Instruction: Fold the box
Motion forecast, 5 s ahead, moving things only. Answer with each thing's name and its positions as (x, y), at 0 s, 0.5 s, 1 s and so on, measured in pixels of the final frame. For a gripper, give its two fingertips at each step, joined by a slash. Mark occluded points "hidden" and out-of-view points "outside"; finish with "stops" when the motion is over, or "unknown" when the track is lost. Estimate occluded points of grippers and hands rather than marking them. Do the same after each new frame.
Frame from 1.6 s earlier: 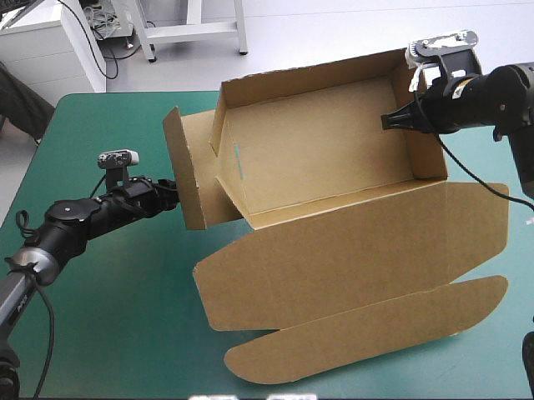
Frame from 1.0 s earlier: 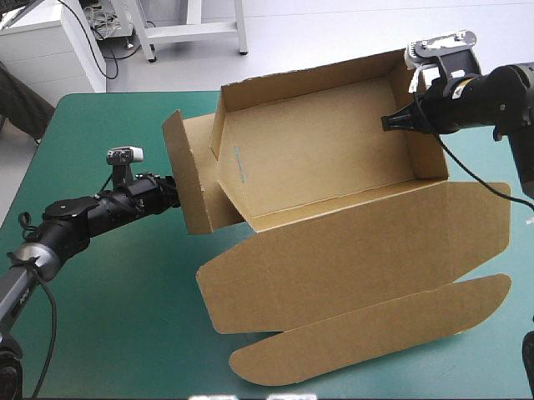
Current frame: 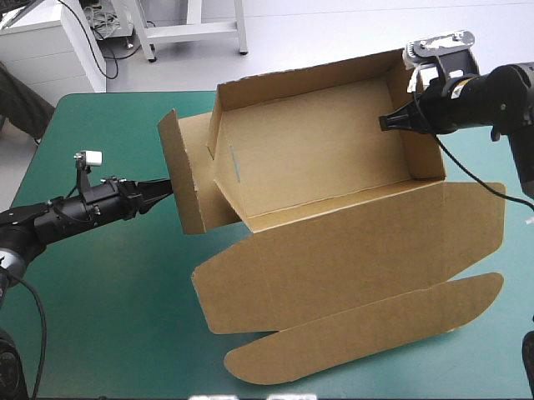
brown cardboard box: (336, 218) (334, 223) (332, 227) (330, 236) (329, 245) (321, 248) (313, 249) (315, 251) (324, 257) (307, 260) (281, 266)
left gripper: (182, 181)/(184, 185) (204, 182)/(205, 187) (225, 183)/(227, 188) (225, 169)/(227, 175) (225, 155)/(226, 162) (217, 164)/(219, 171) (212, 166)/(214, 172) (209, 174)/(213, 177) (208, 188)/(215, 187) (203, 183)/(211, 183) (193, 180)/(202, 179)
right gripper: (406, 120)/(414, 118) (400, 123)/(408, 121) (395, 125)/(403, 123) (384, 132)/(392, 130) (374, 139)/(382, 137) (360, 144)/(368, 141) (348, 148)/(356, 144) (345, 150)/(354, 146) (345, 153)/(354, 150) (341, 160)/(350, 157) (331, 173)/(340, 171)

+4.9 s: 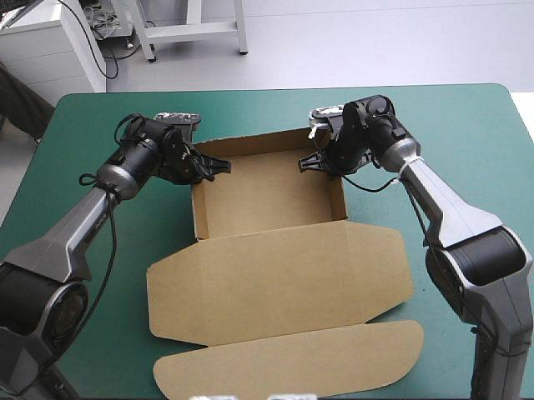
brown cardboard box: (279, 267) (287, 265) (294, 263) (301, 261) (306, 264) (305, 259) (305, 254) (305, 254) (305, 254) (332, 249) (390, 238)
left gripper: (192, 179)/(200, 178) (202, 184)/(211, 182) (212, 188)/(222, 186) (222, 192)/(233, 190) (213, 191)/(236, 188) (209, 173)/(237, 169) (201, 162)/(233, 158) (164, 207)/(188, 205) (128, 251)/(142, 252) (109, 280)/(119, 283) (111, 292)/(120, 295)
right gripper: (331, 173)/(340, 172) (331, 171)/(345, 168) (330, 169)/(350, 165) (330, 168)/(355, 162) (330, 163)/(359, 157) (334, 152)/(364, 147) (339, 144)/(369, 139) (341, 154)/(362, 150) (342, 164)/(355, 161) (377, 171)/(384, 170) (449, 176)/(453, 176)

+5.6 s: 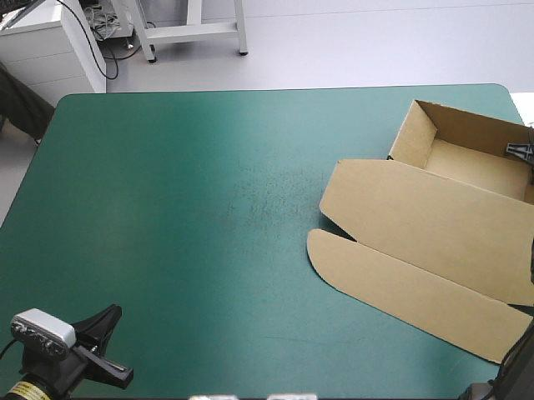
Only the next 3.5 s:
right gripper: (532, 182)/(532, 183) (526, 190)/(532, 193) outside (400, 158)/(433, 148) (417, 214)/(455, 203) (430, 274)/(472, 263) (431, 298)/(474, 288) (428, 302)/(471, 291)

